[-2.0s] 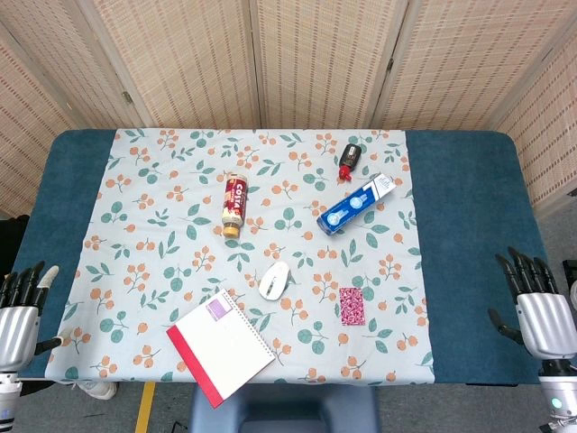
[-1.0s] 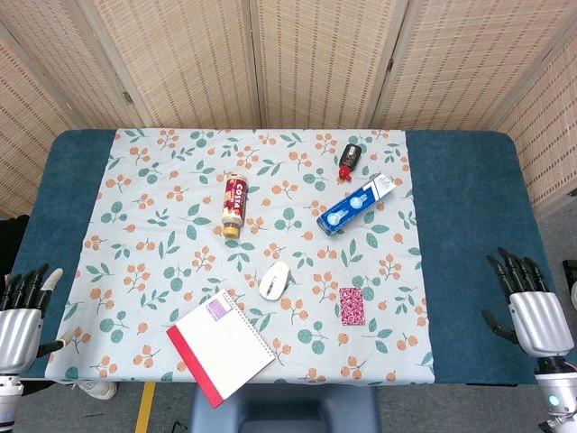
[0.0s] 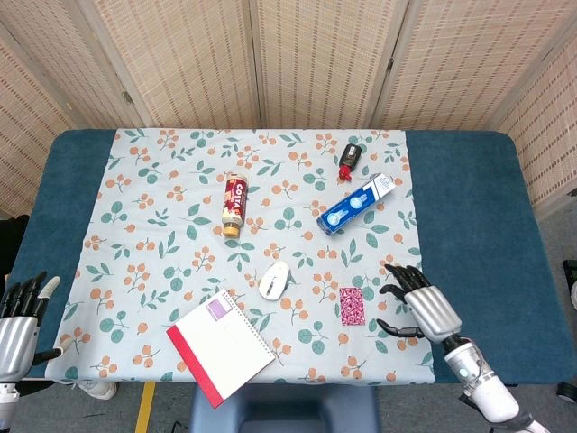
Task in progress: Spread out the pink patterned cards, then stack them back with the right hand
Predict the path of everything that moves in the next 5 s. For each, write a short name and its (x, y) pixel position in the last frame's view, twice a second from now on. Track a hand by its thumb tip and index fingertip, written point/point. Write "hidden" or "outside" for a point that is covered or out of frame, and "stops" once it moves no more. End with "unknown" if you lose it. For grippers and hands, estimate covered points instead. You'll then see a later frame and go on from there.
pink patterned card: (352, 306) (352, 306) (352, 306) (366, 305) (385, 304) (392, 304) stops
right robot hand: (377, 320)/(380, 291) (347, 327)/(350, 301) (344, 329)/(348, 303) (355, 329)/(360, 303) (369, 332)/(373, 306) (366, 347)/(367, 319) (365, 348)/(367, 321) (363, 335)/(368, 307) (363, 331)/(364, 304) (367, 317)/(358, 280) (366, 316)/(355, 272)

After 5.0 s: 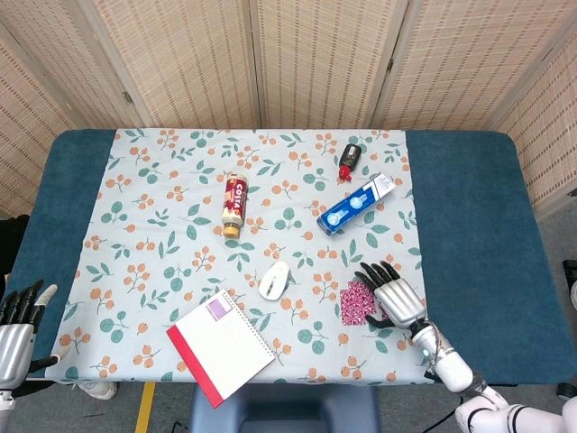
pink patterned card: (362, 298) (360, 290) (358, 280) (356, 272) stops
right robot hand: (366, 316)/(355, 272) (366, 308)/(356, 264) (360, 298)/(352, 255) (356, 290)/(348, 248) (359, 287)/(352, 244) (368, 292)/(361, 248) (371, 307)/(363, 264) (365, 323)/(354, 283) (357, 326)/(346, 288) stops

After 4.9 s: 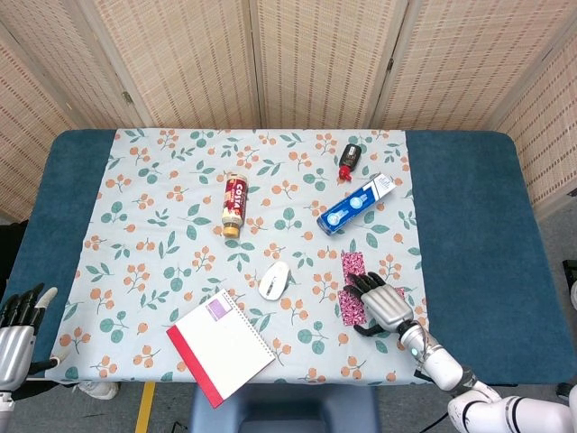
pink patterned card: (352, 307) (352, 307) (352, 303) (383, 302) (393, 303) stops
right robot hand: (353, 326)/(343, 288) (352, 326)/(343, 288) (352, 322)/(344, 284) (384, 321)/(381, 281) (393, 322)/(390, 283) (392, 322)/(389, 284) (392, 322)/(389, 284) (393, 322)/(389, 284) (393, 322)/(389, 282) (385, 308)/(381, 266) (366, 290)/(361, 250)

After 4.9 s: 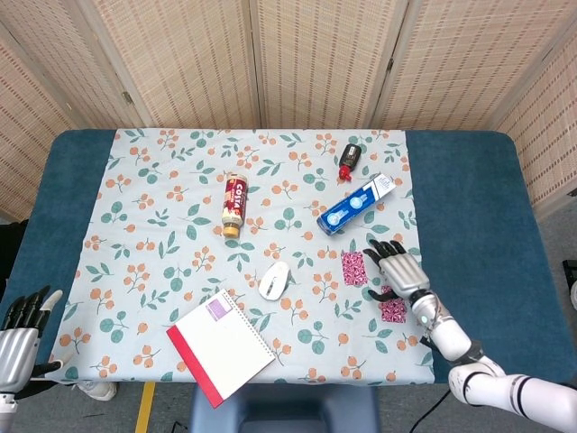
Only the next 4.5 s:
pink patterned card: (354, 268) (354, 268) (354, 268) (354, 268) (360, 266) (385, 288) (393, 301) stops
right robot hand: (369, 290)/(363, 251) (356, 286)/(351, 249) (354, 285)/(349, 248) (353, 285)/(350, 249) (360, 283)/(357, 248) (385, 305)/(383, 270) (393, 318)/(392, 284) stops

